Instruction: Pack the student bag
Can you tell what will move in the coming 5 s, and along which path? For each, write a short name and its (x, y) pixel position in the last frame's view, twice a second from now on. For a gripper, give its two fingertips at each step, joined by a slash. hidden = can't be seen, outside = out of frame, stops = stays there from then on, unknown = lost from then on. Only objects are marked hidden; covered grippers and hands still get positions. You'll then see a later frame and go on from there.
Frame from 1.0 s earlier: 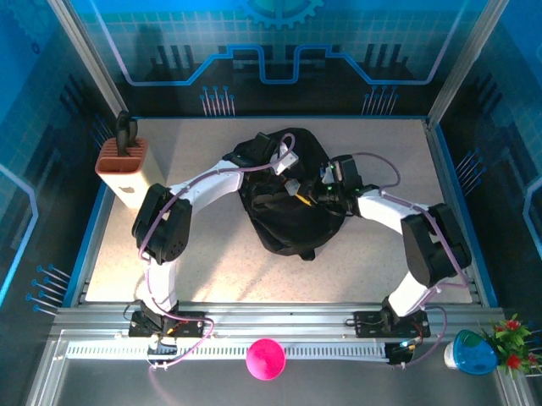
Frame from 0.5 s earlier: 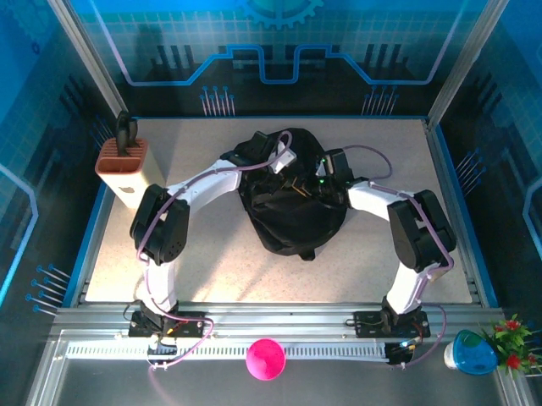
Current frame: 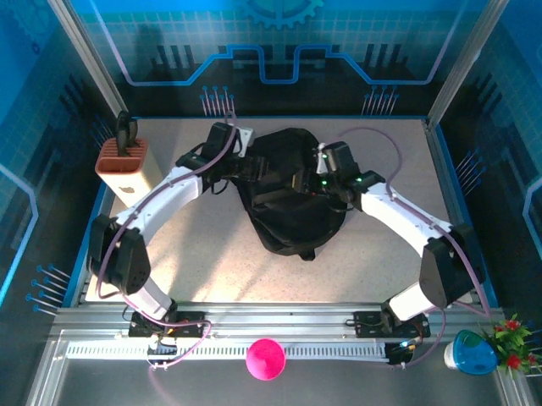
black backpack: (290, 191) (289, 190) (288, 190) (288, 190) (292, 190) (295, 190) (296, 190) (297, 190) (299, 188) stops
robot's left gripper: (242, 161)/(263, 166) (189, 176)/(220, 170) (181, 174)/(213, 166) (183, 178)/(213, 169) (231, 194)/(246, 185) (253, 192)/(258, 186) (262, 191)/(263, 190) (261, 190)/(262, 190) (262, 185)/(262, 184) (236, 167)/(253, 161) (184, 194)/(214, 188)
robot's right gripper: (297, 182)/(309, 184) (253, 189)/(267, 185) (252, 195)/(260, 192) (256, 193)/(257, 193) (267, 188)/(268, 188) (268, 188)/(268, 188) (269, 189)/(269, 189) (298, 179)/(298, 179) (324, 166)/(324, 166) (330, 151)/(358, 154) (373, 177)/(406, 185)

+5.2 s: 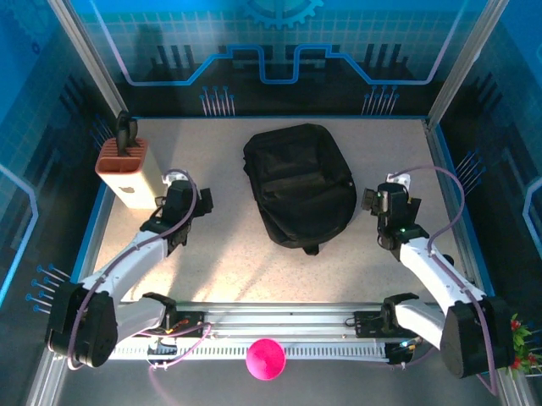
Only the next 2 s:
robot's left gripper: (171, 198)/(202, 193) (171, 197)/(201, 194) (180, 190)/(207, 191) stops
robot's right gripper: (375, 192)/(407, 198) (363, 193)/(393, 194) (357, 188)/(387, 188) stops

